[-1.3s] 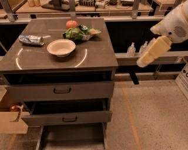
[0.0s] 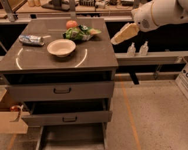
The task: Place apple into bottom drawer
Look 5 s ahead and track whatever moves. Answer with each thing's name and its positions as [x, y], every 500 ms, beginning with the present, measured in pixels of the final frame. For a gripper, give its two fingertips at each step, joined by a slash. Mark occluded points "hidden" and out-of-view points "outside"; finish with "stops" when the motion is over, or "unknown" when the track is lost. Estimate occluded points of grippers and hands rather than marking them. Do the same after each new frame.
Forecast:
robot gripper: [113, 42]/[132, 12] [108, 40]/[127, 13] [101, 39]/[119, 16] [95, 38]/[112, 18] [89, 33]/[107, 16] [84, 28]/[101, 14] [80, 24]/[97, 11] [76, 20]/[93, 8] [74, 19]/[90, 7] [72, 22]/[86, 11] [70, 28]/[83, 16]

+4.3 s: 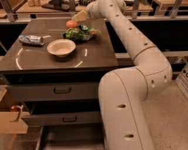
red apple: [72, 25] [71, 25] [71, 25] [70, 25] [69, 25] [69, 25] [69, 25] [69, 25] [68, 25] [66, 25] [63, 25]
green chip bag: [80, 33] [79, 33] [78, 34] [75, 34] [73, 33] [73, 33] [73, 33] [73, 33] [73, 33] [73, 33] [72, 34]
robot gripper: [73, 19]/[88, 7] [71, 27]/[84, 15] [69, 30]/[82, 18] [67, 31]/[80, 19] [65, 30]/[78, 18] [62, 24]/[75, 14] [59, 22]/[72, 12] [57, 24]/[69, 14] [56, 27]/[68, 16] [56, 28]/[67, 19] [57, 28]/[65, 21]

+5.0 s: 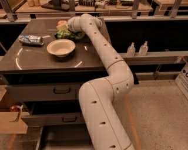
red apple: [63, 25] [62, 25] [62, 25] [62, 23] [63, 15] [60, 1] [59, 1] [56, 0] hidden hidden hidden
robot gripper: [57, 28]/[65, 21] [58, 27]/[63, 22] [58, 27]/[63, 22] [58, 24]/[63, 19] [59, 16]/[64, 10] [56, 1]/[62, 0] [55, 1]/[61, 0] outside outside outside outside

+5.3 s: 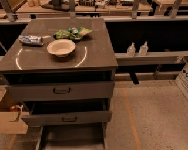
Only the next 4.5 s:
red apple: hidden hidden hidden [82, 5] [86, 21] [90, 34] [92, 38] [93, 41] [91, 43] [90, 45]
robot gripper: outside outside outside outside outside [84, 39]/[97, 26] [86, 43]/[98, 31] [87, 46]/[99, 35] [86, 47]/[98, 37] [85, 49]/[97, 39]

